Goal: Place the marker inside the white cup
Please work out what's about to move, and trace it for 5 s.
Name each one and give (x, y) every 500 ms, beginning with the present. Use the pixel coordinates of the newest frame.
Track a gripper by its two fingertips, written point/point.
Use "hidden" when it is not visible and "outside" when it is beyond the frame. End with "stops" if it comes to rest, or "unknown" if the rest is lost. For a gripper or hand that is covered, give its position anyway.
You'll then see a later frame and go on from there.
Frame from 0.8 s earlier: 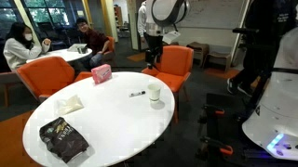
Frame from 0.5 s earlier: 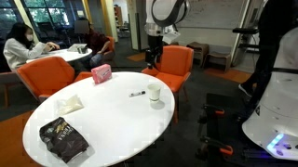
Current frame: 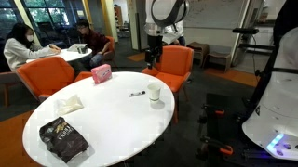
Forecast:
black and white marker: (137, 94) (137, 94) (137, 94) (137, 94) (137, 94) (137, 94) (136, 92) (135, 88) (136, 85) (143, 84) (148, 81)
gripper: (157, 63)/(150, 69) (147, 64)/(144, 70) (137, 73)/(138, 80) (131, 82)/(132, 89) (129, 88)/(131, 95) (131, 92)/(132, 96) (130, 94)/(130, 96) (124, 88)/(124, 89) (129, 85)/(130, 86) (136, 83)/(137, 84) (142, 79)/(144, 80)

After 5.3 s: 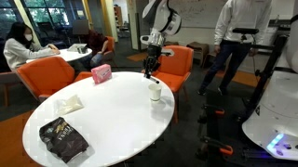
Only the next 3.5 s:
black and white marker: (152, 78) (149, 81) (150, 83) (152, 85) (154, 88) (155, 90) (156, 91) (156, 92)
gripper: (146, 78)/(148, 78) (144, 80)/(146, 81) (144, 81)/(146, 82) (146, 82)/(148, 83) (145, 83)/(151, 85) (140, 77)/(146, 80) (138, 72)/(138, 77) unknown

